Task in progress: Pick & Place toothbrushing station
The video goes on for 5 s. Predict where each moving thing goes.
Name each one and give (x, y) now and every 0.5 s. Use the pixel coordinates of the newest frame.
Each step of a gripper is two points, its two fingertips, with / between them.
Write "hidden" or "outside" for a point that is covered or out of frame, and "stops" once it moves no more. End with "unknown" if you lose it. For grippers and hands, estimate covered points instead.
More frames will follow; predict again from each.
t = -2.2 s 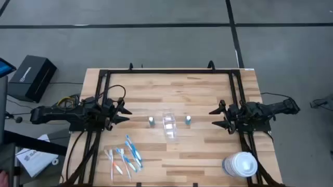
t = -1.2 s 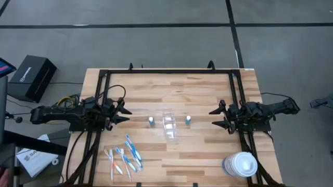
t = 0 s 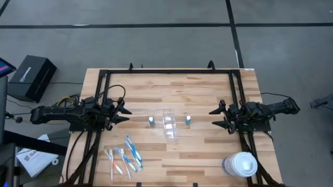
robot's left gripper: (132, 114)/(130, 119) (132, 111)/(130, 116) (129, 97)/(129, 102) (129, 94)/(128, 98) (128, 93)/(128, 96) (127, 92)/(127, 95) (128, 92)/(127, 95) (121, 83)/(120, 87) (147, 106)/(147, 110) (149, 112)/(149, 116) (150, 116)/(150, 120)
robot's right gripper: (212, 122)/(209, 114) (212, 122)/(209, 114) (212, 122)/(209, 114) (212, 122)/(209, 114) (216, 118)/(213, 109) (232, 93)/(228, 87) (236, 87)/(231, 83) (232, 70)/(232, 64) (227, 54)/(232, 47) (228, 57)/(233, 50) (229, 59)/(233, 51)

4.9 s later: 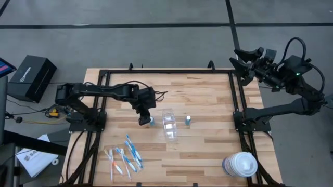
teal toothpaste tube with white cap: (151, 121) (151, 121) (151, 121) (151, 121) (151, 121) (151, 121) (151, 121) (151, 121) (152, 120) (153, 115) (160, 116)
robot's left gripper: (149, 116)/(150, 120) (149, 115)/(150, 120) (150, 116)/(151, 120) (150, 117)/(152, 121) (150, 120)/(151, 124) (150, 117)/(152, 121) (150, 117)/(152, 120) (151, 117)/(152, 120) (151, 117)/(152, 119) (152, 110)/(153, 112) (163, 101)/(164, 103)
robot's right gripper: (229, 58)/(233, 51) (228, 60)/(232, 52) (228, 60)/(232, 52) (228, 60)/(232, 52) (228, 60)/(232, 52) (228, 60)/(232, 52) (228, 60)/(232, 52) (228, 60)/(232, 52) (228, 60)/(232, 52) (236, 55)/(240, 46) (243, 51)/(248, 43)

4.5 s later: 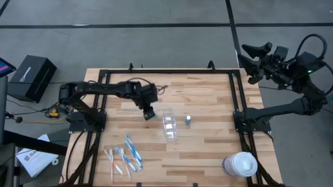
teal toothpaste tube with white cap: (153, 115) (160, 116) (166, 116) (166, 116) (166, 119) stops
robot's left gripper: (152, 110)/(153, 112) (163, 101)/(164, 103) (164, 112)/(165, 114) (164, 113)/(164, 116) (165, 116)/(165, 118) (165, 115)/(165, 117) (165, 115)/(165, 117) (168, 115)/(168, 118) (167, 115)/(167, 117) (167, 112)/(167, 118) (174, 106)/(175, 112)
robot's right gripper: (236, 55)/(240, 46) (243, 51)/(248, 43) (247, 50)/(252, 42) (247, 50)/(252, 42) (246, 51)/(251, 43) (246, 51)/(250, 44) (245, 52)/(250, 44) (245, 52)/(249, 45) (245, 53)/(249, 45) stops

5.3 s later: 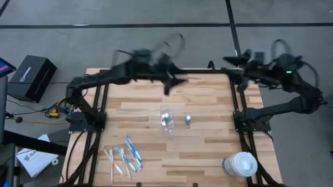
robot's left gripper: (187, 71)/(188, 78) (137, 38)/(137, 46) (142, 49)/(143, 57) (132, 47)/(134, 55) (130, 48)/(132, 56) (132, 49)/(134, 57) (133, 49)/(134, 57) (133, 49)/(134, 57) (134, 59)/(136, 67) (154, 73)/(155, 80) (160, 76)/(162, 83)
robot's right gripper: (219, 68)/(221, 59) (191, 97)/(191, 88) (190, 111)/(190, 102) (190, 115)/(190, 110) (188, 119)/(189, 113) (185, 117)/(186, 112) (186, 115)/(187, 109) (187, 120)/(188, 115) (184, 114)/(185, 109) (192, 117)/(191, 111) (195, 120)/(193, 114)

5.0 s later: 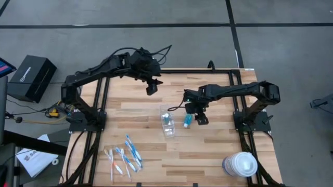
robot's left gripper: (160, 76)/(162, 83) (172, 81)/(173, 87) (184, 99)/(187, 101) (185, 110)/(189, 112) (190, 111)/(193, 113) (191, 108)/(195, 109) (189, 110)/(193, 112) (189, 119)/(192, 120) (185, 116)/(189, 118) stops
robot's right gripper: (195, 120)/(193, 114) (196, 109)/(195, 104) (206, 87)/(208, 80) (206, 83)/(207, 75) stops

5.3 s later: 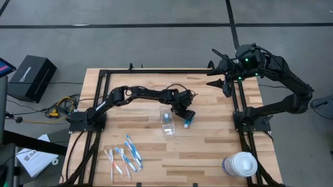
teal toothpaste tube with white cap: (189, 121) (192, 120) (198, 116) (206, 89) (193, 38) (150, 2) (139, 4) (132, 4) stops
robot's left gripper: (186, 120)/(190, 122) (189, 122)/(190, 123) (197, 117)/(197, 117) (209, 90)/(209, 90) (193, 33)/(193, 33) (145, 1)/(145, 1) (138, 4)/(138, 4) (130, 6)/(130, 6) outside outside (129, 2)/(129, 2)
robot's right gripper: (206, 83)/(206, 75) (205, 82)/(206, 74) (205, 82)/(206, 73) (207, 67)/(209, 59) (212, 37)/(217, 30) (186, 18)/(188, 11) (167, 19)/(167, 10) (167, 20)/(167, 9) (165, 26)/(166, 14) (161, 22)/(166, 9) (161, 26)/(165, 14)

